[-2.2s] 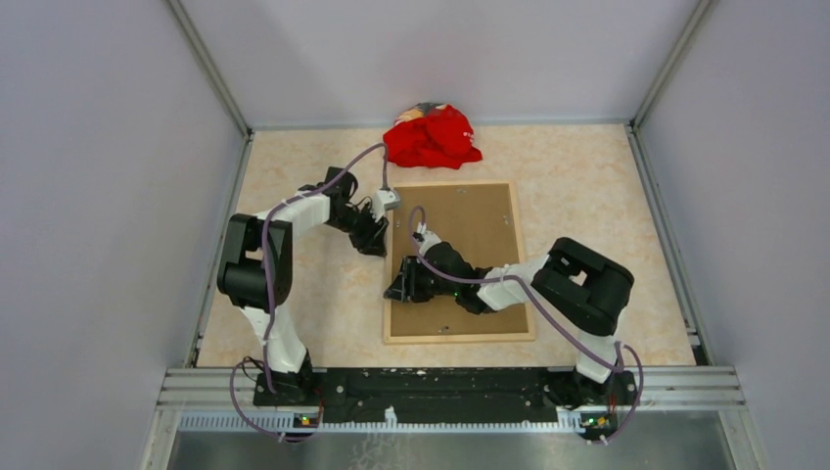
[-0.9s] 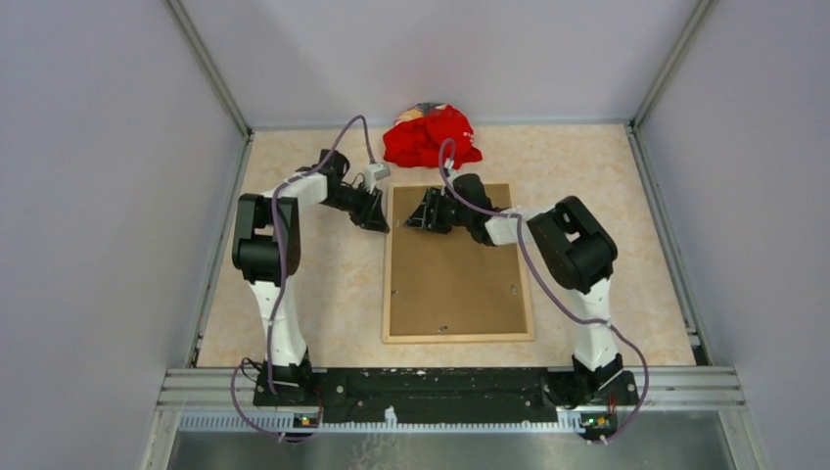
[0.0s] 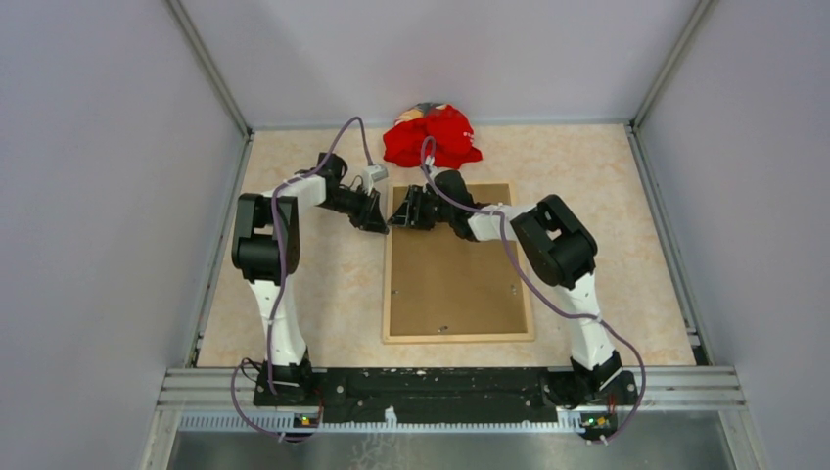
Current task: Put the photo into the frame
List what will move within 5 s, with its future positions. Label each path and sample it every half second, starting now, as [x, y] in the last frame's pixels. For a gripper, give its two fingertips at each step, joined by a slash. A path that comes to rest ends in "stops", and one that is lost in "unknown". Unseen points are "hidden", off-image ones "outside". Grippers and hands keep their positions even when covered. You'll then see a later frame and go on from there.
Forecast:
wooden picture frame: [455, 260] [455, 260] [455, 260] [455, 260] [455, 260] [455, 260] [455, 260] [445, 267] stops
robot's left gripper: [387, 230]/[389, 232] [387, 230]/[389, 232] [387, 230]/[389, 232] [387, 230]/[389, 232] [387, 230]/[388, 232] [375, 247]/[379, 254] [382, 267]/[384, 276] [380, 304]/[382, 313] [382, 269]/[384, 290] [350, 203]/[357, 210] [354, 220]/[360, 227]
robot's right gripper: [388, 223]/[397, 224] [387, 222]/[396, 223] [387, 221]/[396, 224] [384, 219]/[393, 223] [392, 218]/[404, 225] [494, 177]/[520, 195] [491, 189]/[515, 206] [423, 179]/[450, 187] [428, 196]/[459, 202] [490, 265]/[522, 276] [503, 289]/[533, 305]

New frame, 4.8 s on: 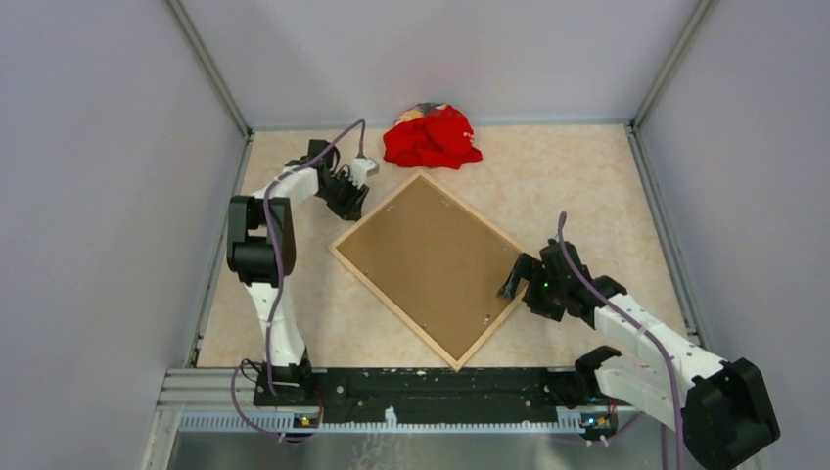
robot's left gripper: [354, 213]/[361, 220] [350, 237]/[355, 245] [348, 266]/[352, 275] [353, 251]/[358, 259] [359, 260]/[360, 262] stops
robot's right gripper: [500, 293]/[532, 308] [505, 268]/[536, 284] [500, 228]/[531, 242] [486, 197]/[516, 209] [401, 248]/[425, 249] [366, 253]/[387, 254] [356, 254]/[376, 255] [351, 253]/[369, 255] stops

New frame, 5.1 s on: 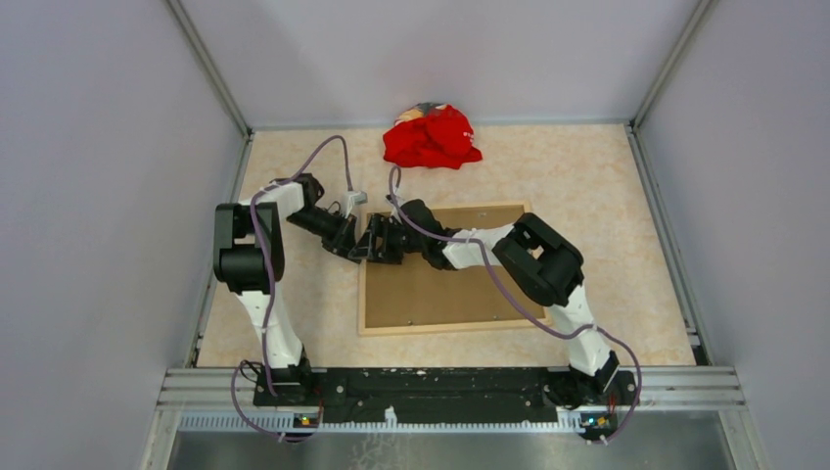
robot's right gripper: [350, 256]/[367, 260] [350, 255]/[368, 259] [362, 255]/[381, 259] [353, 252]/[371, 255] [354, 252]/[371, 256] [355, 255]/[373, 259] [354, 256]/[373, 259] [353, 254]/[370, 259] [353, 254]/[369, 259] [353, 253]/[369, 259] [366, 253]/[386, 260]

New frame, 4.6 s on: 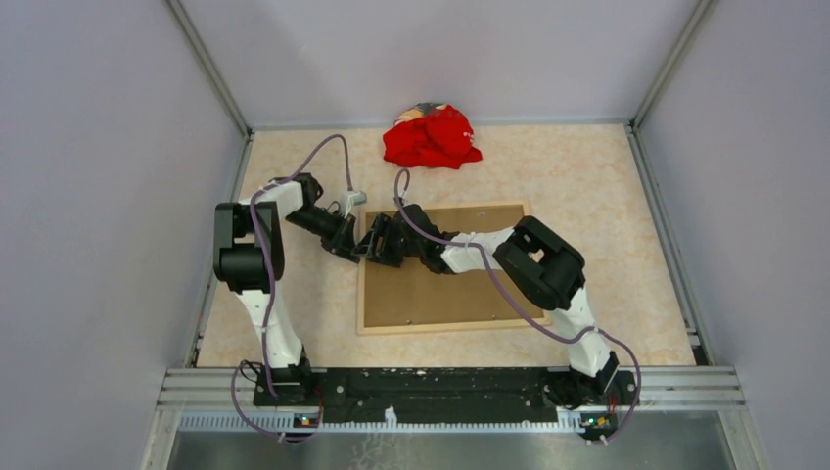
wooden picture frame: [450, 266] [450, 266] [453, 267] [448, 264] [433, 257] [433, 258] [432, 258] [434, 260] [442, 266] stops
robot's left gripper: [360, 261]/[360, 261] [349, 260]/[350, 262] [361, 282]/[363, 288] [360, 285]/[362, 291] [355, 330]/[357, 341] [360, 263]/[362, 277] [333, 232]/[338, 237] [351, 259]/[354, 266] [356, 283]/[359, 291] [369, 271]/[371, 274] [372, 273]/[372, 273]
robot's right gripper: [353, 253]/[368, 259] [392, 239]/[415, 247] [526, 203]/[553, 224] [496, 196]/[523, 212] [427, 176]/[456, 182] [459, 212]/[490, 220] [484, 270]/[512, 286] [486, 234]/[511, 252] [494, 222]/[523, 237] [428, 265]/[453, 267] [379, 289]/[402, 287]

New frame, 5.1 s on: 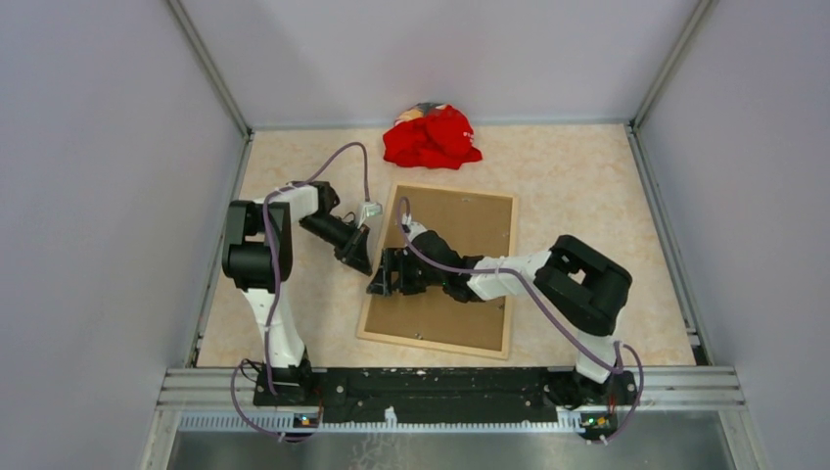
robot's right gripper: [368, 289]/[391, 287] [362, 292]/[384, 291] [359, 292]/[380, 291] [355, 292]/[376, 292] [353, 290]/[374, 289] [366, 296]/[388, 295] [358, 289]/[380, 289] [357, 288]/[378, 289] [356, 285]/[377, 288] [355, 284]/[377, 287] [370, 280]/[394, 282]

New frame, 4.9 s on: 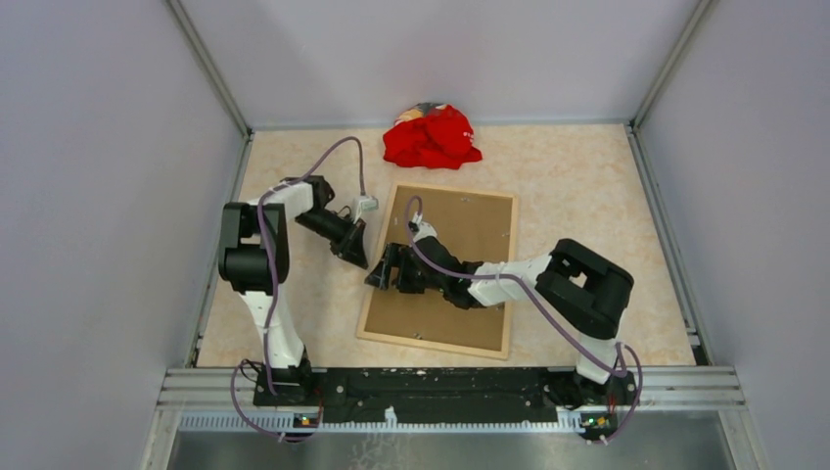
robot's left gripper: [368, 266]/[368, 267] [374, 260]/[374, 260] [376, 263]/[376, 263] [376, 263]/[376, 264] [374, 260]/[376, 262] [379, 247]/[381, 248] stops
robot's right gripper: [367, 279]/[391, 282] [367, 286]/[391, 287] [355, 290]/[378, 291] [353, 289]/[376, 290] [355, 283]/[380, 281] [388, 234]/[412, 236] [380, 221]/[402, 222] stops

